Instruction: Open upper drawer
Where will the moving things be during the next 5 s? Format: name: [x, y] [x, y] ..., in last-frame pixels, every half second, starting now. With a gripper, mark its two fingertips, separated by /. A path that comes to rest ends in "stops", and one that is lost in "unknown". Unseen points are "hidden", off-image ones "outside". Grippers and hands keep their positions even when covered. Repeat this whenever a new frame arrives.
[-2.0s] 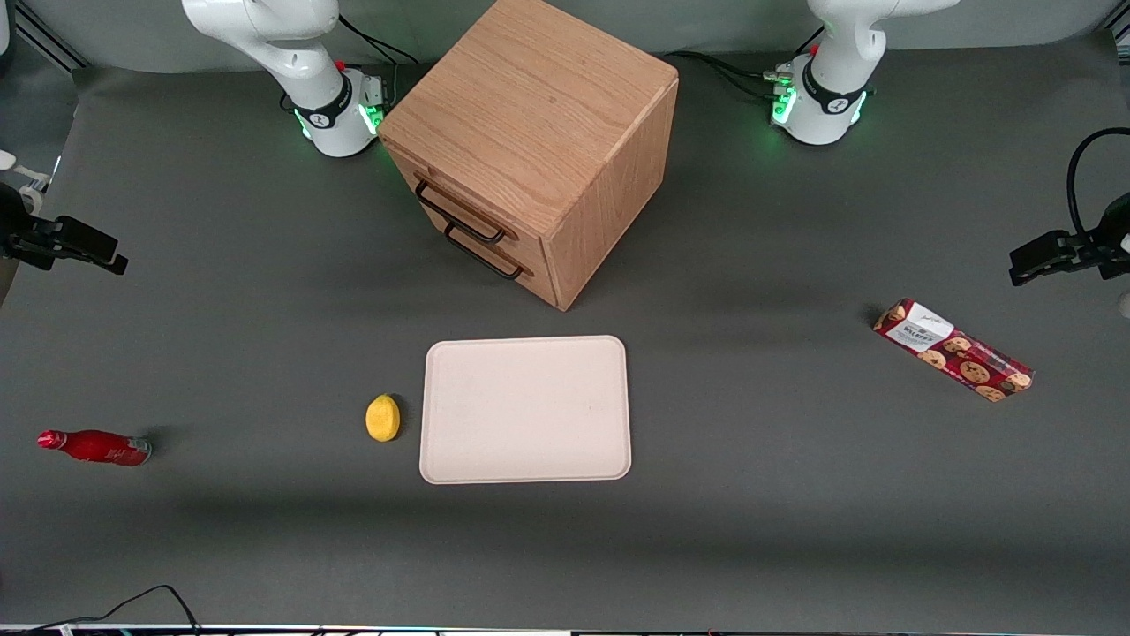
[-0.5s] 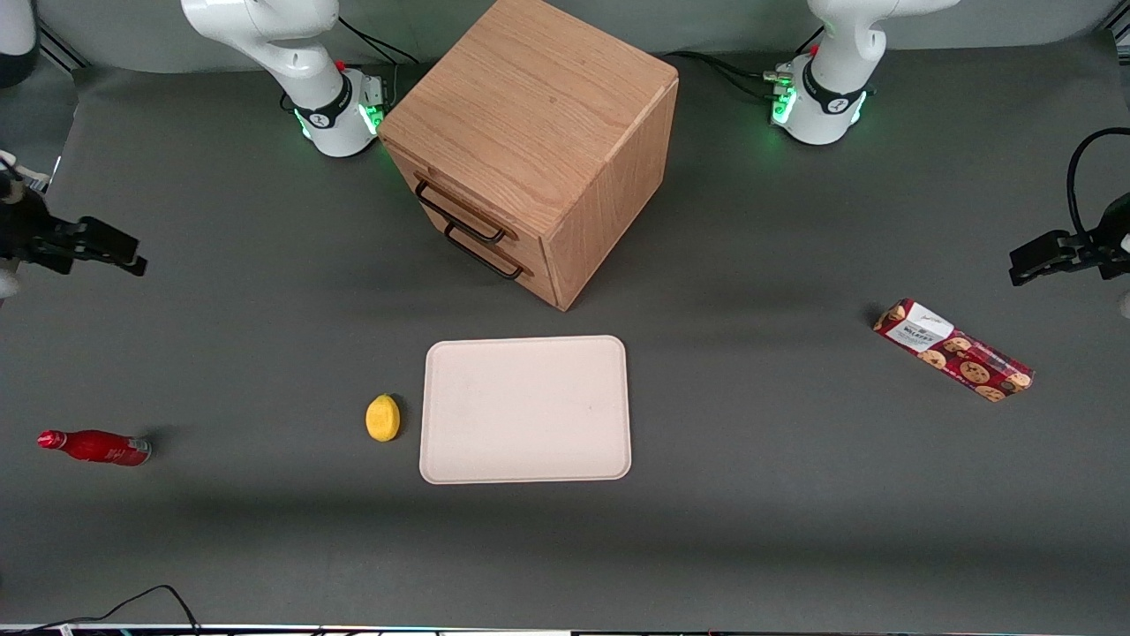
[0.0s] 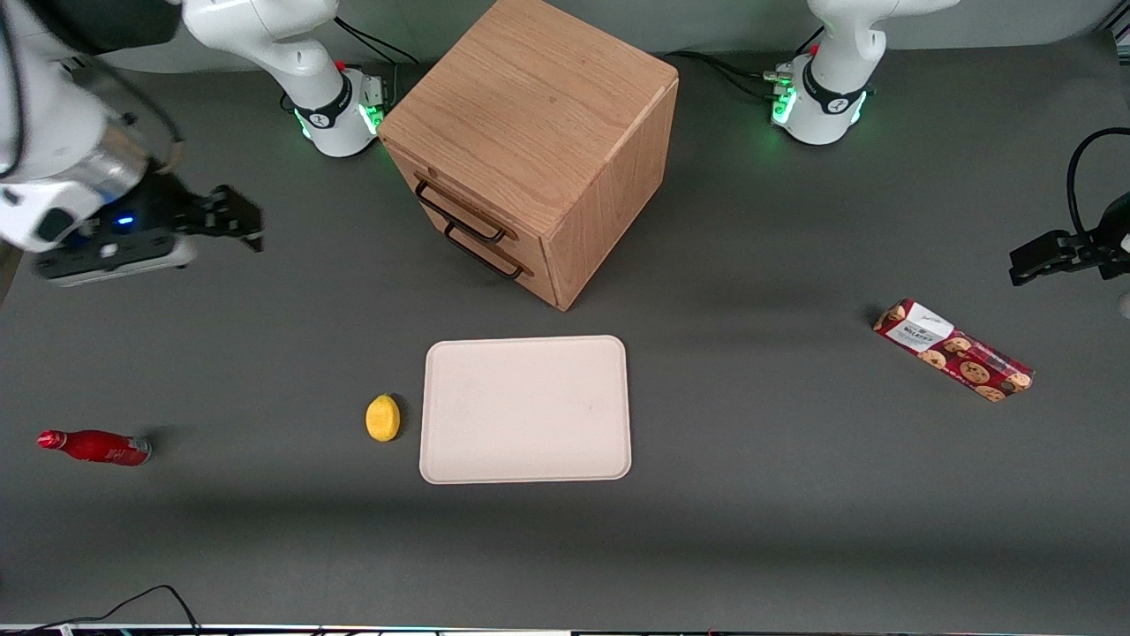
wooden upper drawer with black handle: [523, 145] [523, 145] [523, 145] [523, 145] [523, 145] [523, 145] [523, 145] [523, 145] [523, 145] [511, 159] [501, 174]
gripper: [188, 261]/[259, 246] [303, 231]/[369, 202] [362, 220]/[421, 185] [377, 238]/[426, 201] [402, 245]/[445, 209] [412, 249]/[454, 214] [419, 250]/[459, 216] [432, 256]/[468, 218] [433, 263]/[464, 220] [422, 285]/[451, 240] [413, 301]/[442, 256]

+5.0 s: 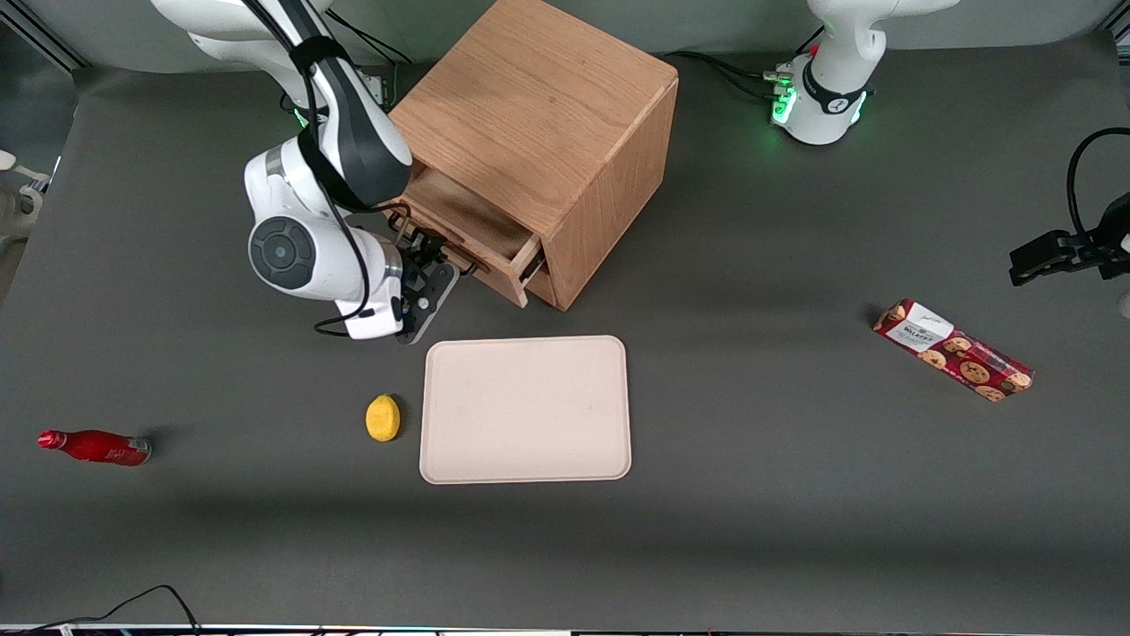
wooden upper drawer with black handle: [500, 175] [487, 190] [475, 204] [461, 221] [446, 240] [434, 254] stops
gripper: [412, 302]/[441, 257] [401, 318]/[429, 272] [390, 336]/[417, 289] [377, 356]/[402, 308] [362, 375]/[387, 325] [344, 392]/[369, 342] [344, 395]/[368, 344] [296, 389]/[330, 337] [232, 303]/[287, 266] [99, 253]/[168, 240] [69, 246]/[141, 246]

